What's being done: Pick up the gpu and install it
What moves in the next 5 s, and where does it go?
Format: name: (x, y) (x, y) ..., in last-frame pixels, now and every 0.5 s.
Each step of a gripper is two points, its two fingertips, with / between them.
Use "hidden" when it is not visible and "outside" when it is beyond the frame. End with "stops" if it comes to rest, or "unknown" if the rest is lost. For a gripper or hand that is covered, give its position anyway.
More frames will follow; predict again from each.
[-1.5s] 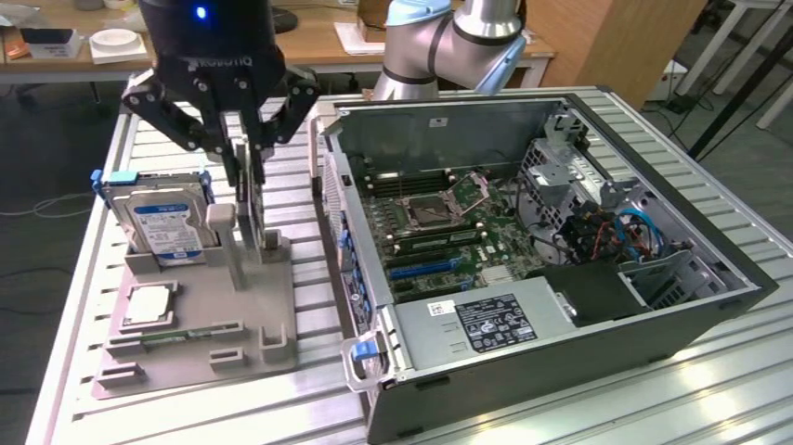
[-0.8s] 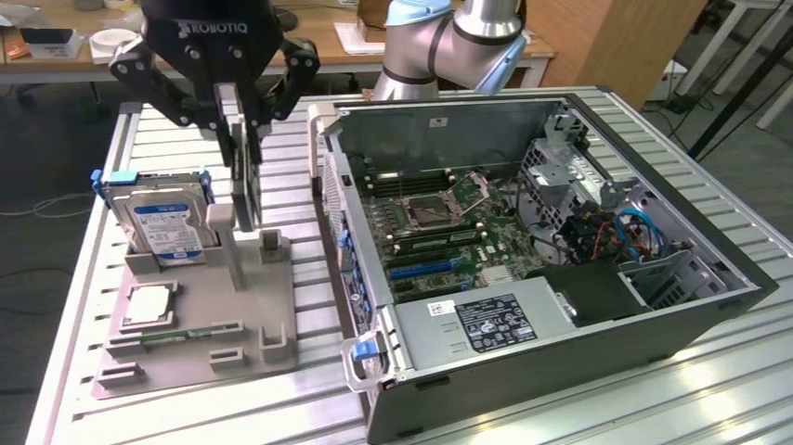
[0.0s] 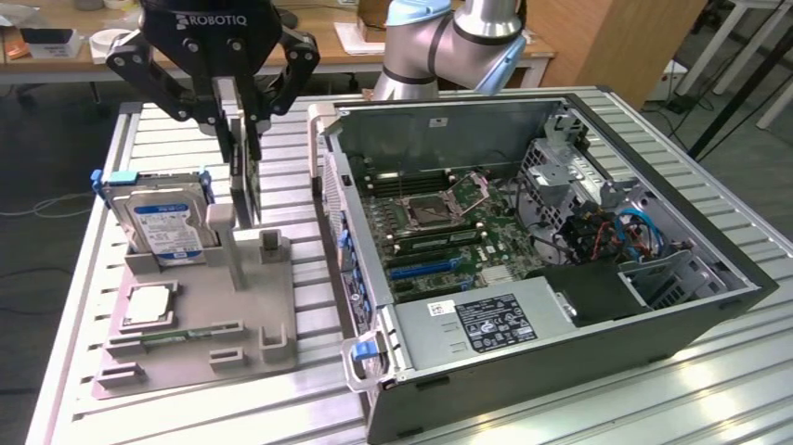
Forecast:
graphics card: (242, 162) (246, 161) (251, 161) (255, 160) (260, 160) (267, 159) (277, 158) (286, 158) (295, 157) (301, 157) (308, 156)
gripper: (253, 156)/(233, 158) (253, 156)/(233, 158) (256, 156)/(236, 158) (263, 156)/(243, 157) (269, 156)/(249, 157) (275, 155)/(255, 157) (283, 155)/(264, 156) (293, 154)/(274, 156) (303, 154)/(284, 155) (309, 154)/(290, 155) (315, 154)/(297, 155)

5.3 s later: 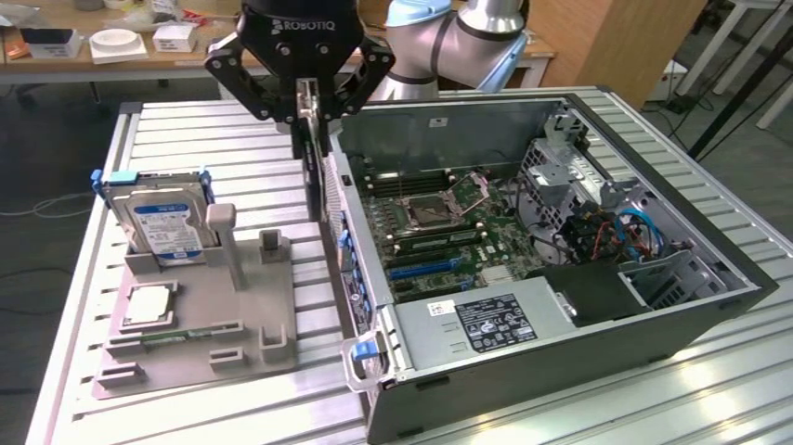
graphics card: (312, 156) (321, 156) (330, 156) (339, 155) (348, 155) (355, 155) (363, 155) (370, 155) (380, 154) (390, 154) (399, 153)
gripper: (320, 153)/(301, 155) (328, 153)/(309, 155) (336, 153)/(318, 154) (345, 152)/(327, 154) (352, 152)/(335, 154) (359, 152)/(341, 153) (366, 152)/(348, 153) (372, 152)/(355, 153) (380, 151)/(363, 153) (390, 151)/(373, 152) (400, 150)/(384, 151)

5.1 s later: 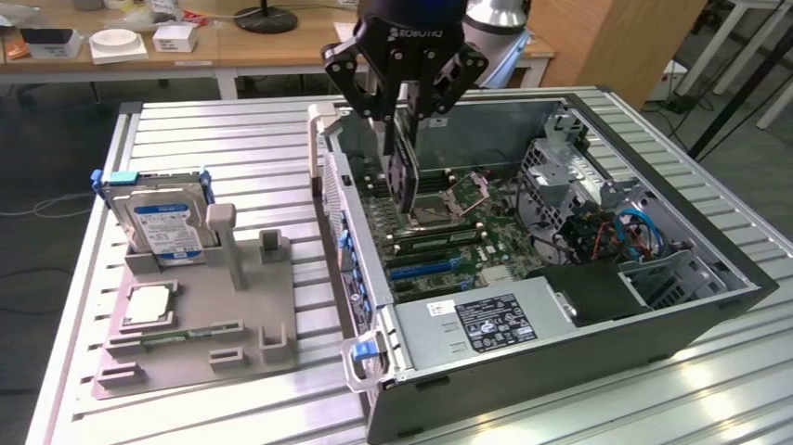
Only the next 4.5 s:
graphics card: (401, 153) (412, 153) (423, 152) (434, 152) (445, 151) (457, 150) (468, 149) (479, 148) (490, 148) (501, 147)
gripper: (402, 150)/(386, 151) (413, 149)/(397, 150) (424, 148)/(409, 149) (435, 147)/(419, 148) (445, 146)/(430, 148) (455, 146)/(440, 147) (464, 145)/(449, 146) (477, 144)/(462, 145) (492, 142)/(477, 144) (506, 141)/(492, 142)

